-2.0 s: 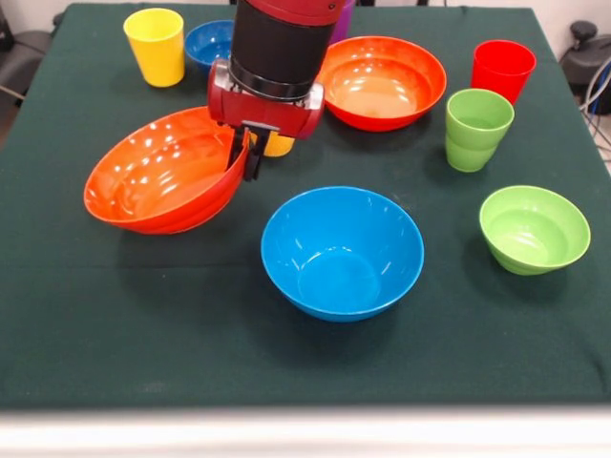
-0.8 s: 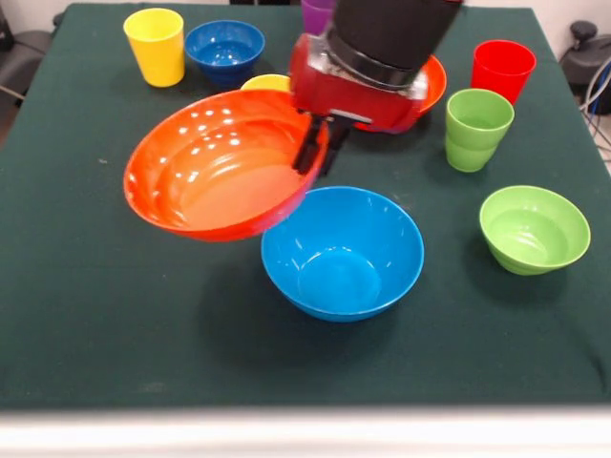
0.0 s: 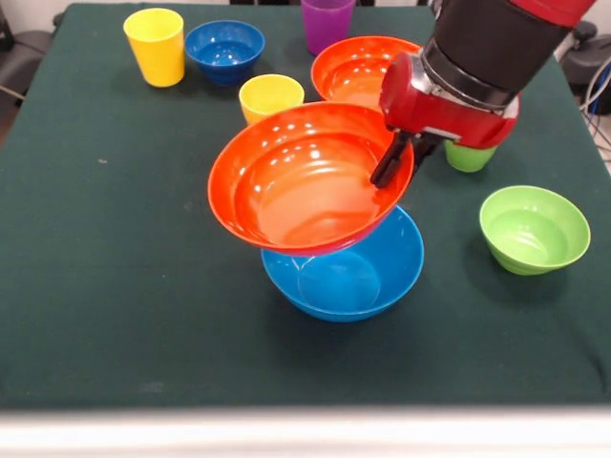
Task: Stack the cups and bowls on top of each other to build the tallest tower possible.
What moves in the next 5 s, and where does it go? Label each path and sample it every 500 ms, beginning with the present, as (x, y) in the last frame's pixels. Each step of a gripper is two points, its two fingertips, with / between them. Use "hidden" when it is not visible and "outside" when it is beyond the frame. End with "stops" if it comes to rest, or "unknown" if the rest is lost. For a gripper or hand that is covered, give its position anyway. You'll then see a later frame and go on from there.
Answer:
large orange bowl: (310, 178) (306, 185) (293, 188) (298, 193) (320, 211) (336, 227) (341, 229) (350, 223) (356, 225) (368, 224) (373, 223)
large light blue bowl: (343, 254) (341, 253) (317, 239) (321, 242) (335, 249) (345, 251) (349, 251) (362, 248) (369, 250) (381, 250) (385, 250)
gripper: (392, 192)/(392, 192) (379, 206)/(379, 206) (362, 217)/(362, 217) (365, 219)/(365, 219) (392, 228)/(392, 228) (405, 244)/(405, 244) (408, 250)/(401, 248) (408, 261)/(374, 248) (419, 264)/(383, 251) (435, 263)/(398, 249) (443, 263)/(405, 249)

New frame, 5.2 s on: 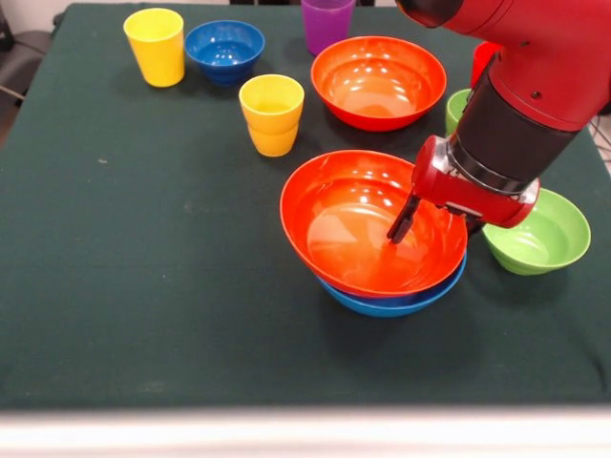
large orange bowl: (373, 223) (364, 221) (338, 219) (322, 215) (317, 213) (320, 213) (326, 213) (335, 214) (342, 215) (356, 220) (388, 227)
large light blue bowl: (386, 250) (380, 247) (362, 245) (348, 241) (345, 238) (347, 237) (352, 238) (360, 239) (366, 240) (366, 241) (384, 244)
gripper: (443, 263)/(405, 249) (437, 255)/(399, 240) (414, 231)/(375, 215) (400, 221)/(359, 203) (399, 211)/(359, 194) (400, 208)/(361, 191) (405, 208)/(366, 191) (417, 209)/(377, 193) (425, 210)/(385, 194) (444, 201)/(403, 186) (468, 190)/(425, 174)

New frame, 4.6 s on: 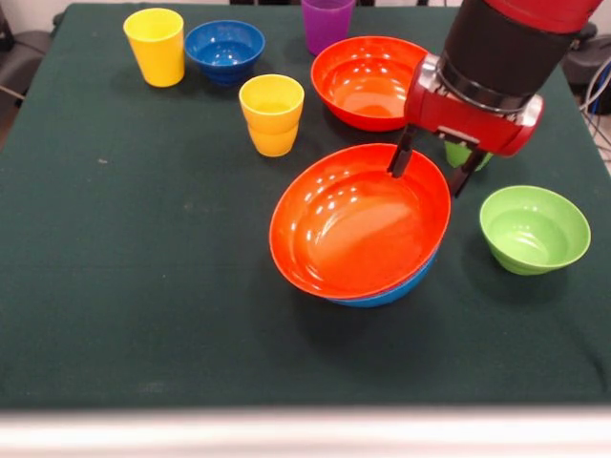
large orange bowl: (360, 221) (395, 228) stops
large light blue bowl: (366, 241) (388, 245) stops
gripper: (455, 195)/(413, 179) (472, 188)/(428, 171) (472, 187)/(428, 171) (461, 187)/(418, 171) (445, 180)/(405, 164) (434, 165)/(395, 149) (421, 150)/(382, 133) (384, 141)/(347, 124) (371, 130)/(336, 113) (369, 127)/(333, 110) (358, 124)/(324, 107)

